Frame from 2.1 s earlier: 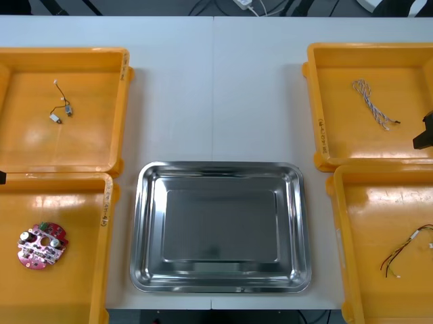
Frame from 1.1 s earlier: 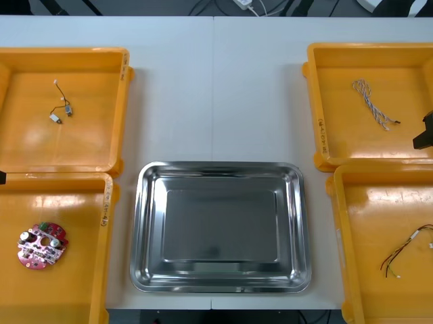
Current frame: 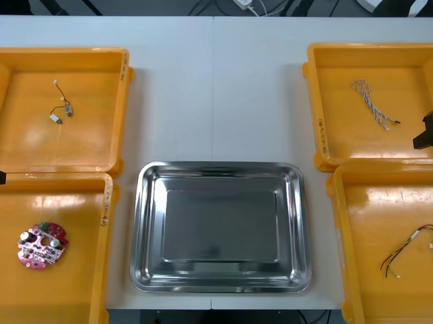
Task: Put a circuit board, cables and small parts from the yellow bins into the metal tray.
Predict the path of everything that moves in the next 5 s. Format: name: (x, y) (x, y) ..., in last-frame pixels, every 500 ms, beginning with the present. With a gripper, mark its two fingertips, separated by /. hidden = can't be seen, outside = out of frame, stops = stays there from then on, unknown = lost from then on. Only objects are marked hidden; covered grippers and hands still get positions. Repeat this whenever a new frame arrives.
robot's left gripper: (5, 180)/outside (5, 180)/outside (5, 180)/outside (5, 180)/outside (5, 180)/outside (6, 185)/outside (21, 199)/outside (37, 208)/(14, 203) (46, 215)/(24, 208) (51, 206)/(29, 199) (55, 210)/(34, 204)
robot's right gripper: (414, 146)/outside (414, 146)/outside (414, 146)/outside (414, 146)/outside (414, 147)/outside (416, 153)/outside (427, 179)/outside outside (431, 213)/outside (427, 217)/outside (417, 218)/outside

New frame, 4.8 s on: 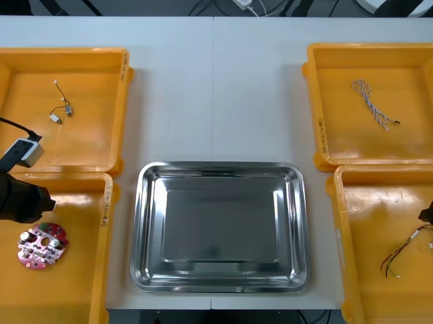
round red circuit board: (43, 246) (43, 246) (43, 246) (43, 246) (43, 246) (43, 246) (42, 245) (39, 247) (29, 250) (21, 236) (32, 222)
red, black and yellow wire harness: (410, 245) (410, 245) (410, 245) (410, 245) (410, 245) (410, 245) (409, 245) (413, 239) (422, 222) (426, 199) (429, 183)
robot's left gripper: (54, 205)/(32, 199) (56, 217)/(36, 210) (54, 227)/(35, 218) (53, 227)/(33, 218) (55, 226)/(36, 218) (56, 227)/(36, 219) (47, 226)/(44, 224) (47, 226)/(44, 225) (36, 230)/(33, 228) (30, 214)/(27, 212) (39, 199)/(35, 198)
robot's right gripper: (421, 217)/outside (416, 220)/outside (411, 220)/(432, 237) (398, 223)/(418, 239) (397, 229)/(417, 245) (399, 231)/(416, 245) (405, 238)/(405, 238) (409, 239)/(410, 239) (423, 213)/(423, 213) outside outside

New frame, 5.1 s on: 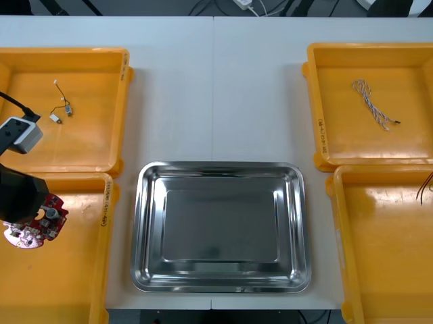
round red circuit board: (35, 219) (68, 222) (101, 225) (132, 229) (153, 234) (168, 237) (177, 241) (180, 245) (181, 249) stops
red, black and yellow wire harness: (430, 181) (422, 174) (415, 167) (409, 162) (412, 162) (414, 162) (415, 162) (415, 162) (415, 162) (415, 162) (407, 164)
robot's left gripper: (41, 196)/(36, 194) (71, 194)/(67, 193) (105, 197)/(101, 196) (130, 205)/(126, 204) (149, 206)/(145, 206) (163, 212)/(159, 211) (171, 216)/(167, 216) (174, 223)/(170, 222) (175, 227)/(172, 226) (187, 227)/(164, 223) (189, 224)/(167, 220)
robot's right gripper: outside (424, 147)/(425, 147) (407, 152)/(408, 152) (405, 154)/(405, 154) (409, 152)/(409, 152) stops

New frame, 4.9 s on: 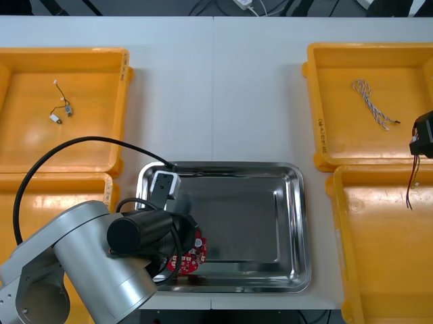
red, black and yellow wire harness: (415, 162) (377, 171) (338, 181) (305, 193) (292, 214) (284, 234) (279, 247) (269, 251) (267, 251) stops
robot's left gripper: (189, 224)/(166, 220) (186, 217)/(163, 214) (170, 196)/(147, 194) (146, 170)/(121, 169) (114, 143)/(90, 146) (91, 128)/(67, 134) (71, 113)/(48, 123) (55, 113)/(33, 124) (47, 116)/(26, 128) (48, 110)/(29, 122) (47, 108)/(29, 121)
robot's right gripper: (411, 151)/(411, 151) (400, 153)/(400, 153) (349, 162)/(350, 162) (291, 192)/(291, 192) (275, 205)/(275, 205) (268, 225)/(268, 225) (268, 237)/(268, 237) (256, 248)/(257, 248) (255, 259)/(255, 259) (258, 257)/(258, 256) (258, 259)/(258, 253)

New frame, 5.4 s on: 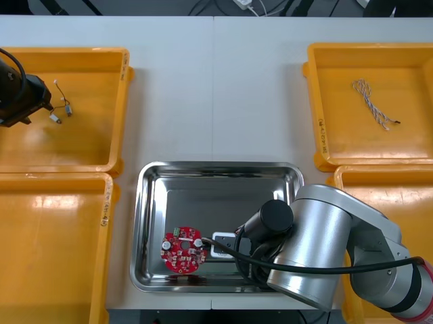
small white connector with black lead: (58, 111) (58, 111) (58, 111) (58, 111) (58, 111) hidden hidden (69, 103) (76, 101) (111, 96) (148, 126)
small grey connector with black lead: (64, 101) (64, 101) (64, 101) (64, 101) (64, 101) (65, 104) (67, 112) (68, 117) (68, 117) (68, 117) hidden
robot's left gripper: (50, 109)/(31, 121) (56, 112)/(38, 124) (60, 116)/(42, 128) (60, 117)/(43, 128) (56, 123)/(52, 125) (55, 127)/(51, 129) (56, 122)/(51, 123) (58, 111)/(53, 113) (66, 111)/(60, 112) (99, 104)/(93, 104) (140, 133)/(134, 133)
robot's right gripper: (258, 267)/(259, 242) (268, 256)/(270, 230) (275, 196)/(282, 172) (308, 156)/(318, 136) (347, 120)/(363, 104) (384, 109)/(404, 100) (384, 97)/(404, 90) (377, 100)/(396, 92) (377, 99)/(393, 90) (372, 104)/(388, 95) (371, 109)/(387, 101)

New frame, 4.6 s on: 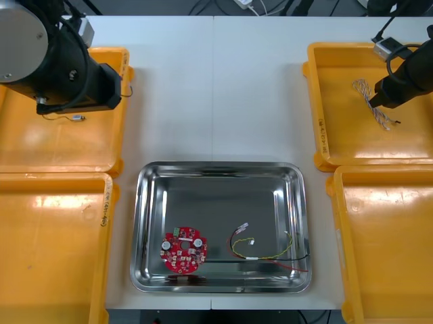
small white connector with black lead: (118, 95) (155, 134) hidden hidden hidden (190, 182) (192, 181) (193, 186) stops
twisted white and blue cable bundle: (373, 105) (373, 105) (373, 105) (373, 105) (373, 104) (373, 101) (384, 91) (390, 89) (372, 93) (347, 98) (323, 103)
robot's left gripper: (108, 104)/(102, 105) (144, 142)/(138, 142) (156, 180)/(150, 180) (167, 188)/(162, 189) (172, 190)/(167, 190) (182, 188)/(159, 190) (184, 186)/(161, 189) (184, 186)/(162, 188) (185, 186)/(163, 188) (164, 181)/(140, 183) (132, 155)/(108, 160)
robot's right gripper: (371, 105)/(387, 96) (371, 111)/(387, 103) (361, 114)/(376, 106) (360, 112)/(376, 104) (368, 108)/(368, 108) (368, 104)/(368, 104) (379, 94)/(379, 93) (387, 89)/(387, 89) (382, 75)/(382, 75) (354, 81)/(354, 81) (326, 100)/(326, 100)

